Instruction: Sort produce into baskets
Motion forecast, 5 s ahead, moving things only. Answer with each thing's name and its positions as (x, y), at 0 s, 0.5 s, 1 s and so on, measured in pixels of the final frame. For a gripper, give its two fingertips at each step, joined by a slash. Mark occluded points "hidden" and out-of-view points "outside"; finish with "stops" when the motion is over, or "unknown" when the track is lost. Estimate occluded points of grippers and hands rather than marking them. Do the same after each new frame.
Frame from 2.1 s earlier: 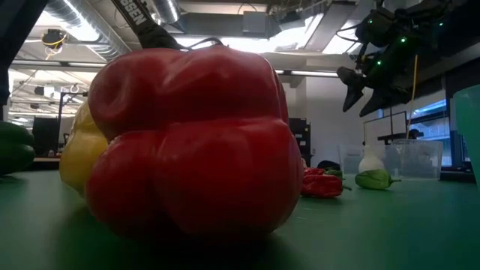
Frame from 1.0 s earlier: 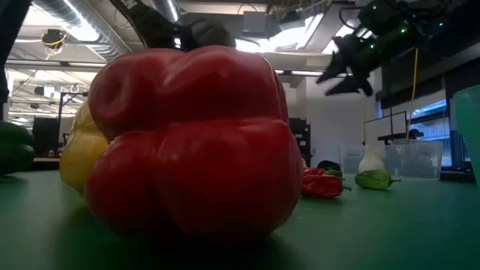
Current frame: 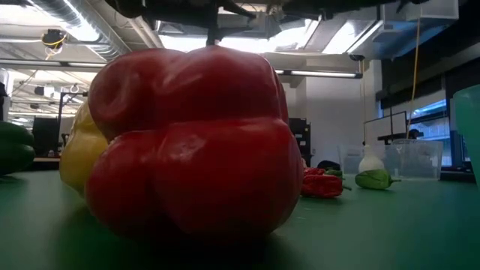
white garlic bulb: (273, 13) (264, 13) (259, 13) (258, 11) (257, 11) (257, 11) (257, 11) (257, 12) hidden hidden (378, 143)
left gripper: (257, 15)/(263, 8) (257, 13)/(258, 6) (257, 11)/(255, 5) (257, 11)/(255, 5) (257, 11)/(255, 5) (257, 11)/(255, 5) (257, 12)/(254, 4) (255, 12)/(251, 3) (253, 13)/(247, 2) stops
right gripper: (275, 11)/(275, 0) (261, 16)/(266, 0) (253, 20)/(262, 0) (248, 20)/(259, 0) (247, 21)/(256, 3) (247, 22)/(255, 8) (248, 22)/(255, 11) (253, 28)/(259, 21) (277, 53)/(285, 50) (322, 96)/(332, 92) (367, 139)/(380, 134)

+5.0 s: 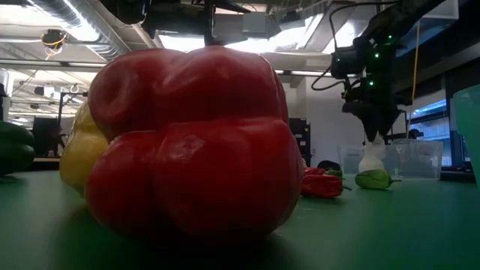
white garlic bulb: (378, 143) (426, 170) stops
left gripper: (251, 12)/(244, 3) (251, 11)/(244, 4) (260, 35)/(244, 32) (257, 74)/(234, 72) (252, 115)/(223, 114) (250, 136)/(225, 136) (248, 155)/(228, 155) (250, 114)/(233, 114) (253, 64)/(239, 64) (251, 7)/(243, 7) (251, 0)/(244, 0)
right gripper: (371, 142)/(383, 137) (361, 137)/(376, 135) (338, 92)/(351, 96) (334, 85)/(346, 89) (332, 83)/(345, 89) (332, 83)/(344, 89) (332, 83)/(344, 89) (317, 59)/(325, 69) (300, 31)/(304, 46) (270, 4)/(281, 12) (262, 0)/(273, 5)

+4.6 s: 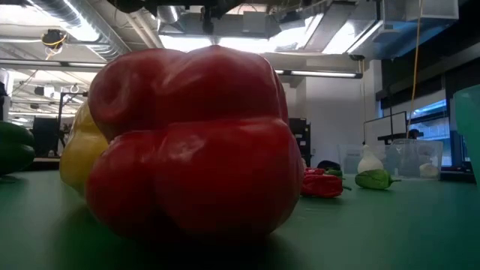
white garlic bulb: hidden hidden hidden hidden hidden hidden hidden (362, 110) (391, 153) (398, 167) (398, 168)
left gripper: (251, 0)/(244, 0) (251, 0)/(244, 0) (251, 0)/(244, 0) (251, 0)/(244, 0) (251, 0)/(244, 0) (252, 11)/(244, 8) (245, 40)/(231, 39) (240, 64)/(221, 64) (240, 65)/(221, 65) (246, 79)/(221, 79) (265, 110)/(236, 112)
right gripper: (266, 0)/(277, 8) (261, 0)/(272, 5) (257, 0)/(267, 2) (255, 0)/(265, 2) (255, 0)/(265, 2) (263, 0)/(271, 0) (309, 55)/(319, 52) (351, 108)/(363, 102) (368, 138)/(381, 135) (345, 115)/(361, 119) (344, 108)/(360, 113)

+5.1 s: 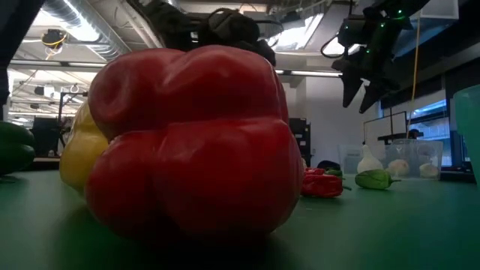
left gripper: (270, 116)/(240, 120) (273, 140)/(245, 141) (281, 143)/(255, 146) (296, 137)/(268, 144) (298, 146)/(271, 151) (298, 158)/(279, 161) (298, 161)/(286, 164) (297, 158)/(287, 160) (293, 108)/(281, 109) (281, 31)/(271, 31) (274, 0)/(266, 0)
right gripper: (345, 107)/(361, 113) (345, 107)/(360, 113) (344, 107)/(359, 113) (343, 107)/(357, 112) (342, 106)/(356, 112) (342, 106)/(356, 112) (342, 106)/(356, 112) (339, 105)/(353, 111) (321, 62)/(329, 72) (299, 17)/(305, 19) (284, 8)/(291, 0)

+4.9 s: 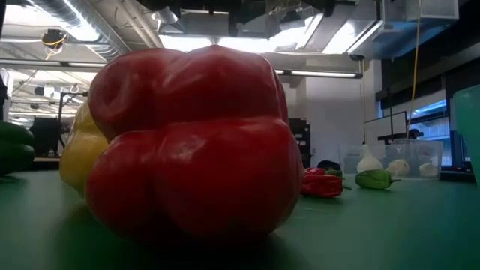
white garlic bulb: hidden hidden (276, 3) (275, 3) (275, 3) hidden hidden (350, 88) (373, 133) (376, 162) (377, 167)
left gripper: (274, 0)/(266, 0) (273, 2)/(266, 0) (273, 4)/(266, 0) (273, 4)/(266, 0) (273, 6)/(266, 0) (275, 15)/(263, 0) (271, 35)/(256, 19) (269, 51)/(251, 34) (269, 53)/(251, 36) (254, 43)/(233, 40) (262, 56)/(233, 63)
right gripper: (285, 8)/(293, 0) (279, 8)/(286, 0) (275, 9)/(282, 0) (273, 8)/(281, 2) (273, 8)/(281, 2) (273, 4)/(281, 0) (308, 45)/(319, 41) (341, 88)/(355, 84) (363, 134)/(379, 130) (358, 136)/(377, 135) (353, 133)/(371, 136)

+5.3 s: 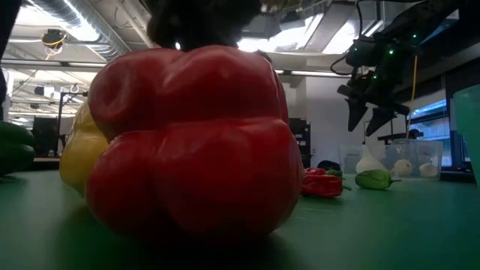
beige ginger root: hidden hidden hidden hidden (295, 104) (289, 32) (283, 4) stops
left gripper: (270, 67)/(236, 79) (285, 135)/(255, 139) (296, 157)/(274, 161) (296, 157)/(281, 161) (293, 98)/(281, 104) (288, 31)/(280, 36) (283, 11)/(276, 4) stops
right gripper: (350, 131)/(367, 136) (350, 131)/(365, 136) (351, 131)/(365, 136) (351, 131)/(365, 136) (337, 85)/(346, 96) (318, 20)/(321, 29) (299, 8)/(304, 0) (288, 5)/(293, 0) (283, 5)/(289, 0) stops

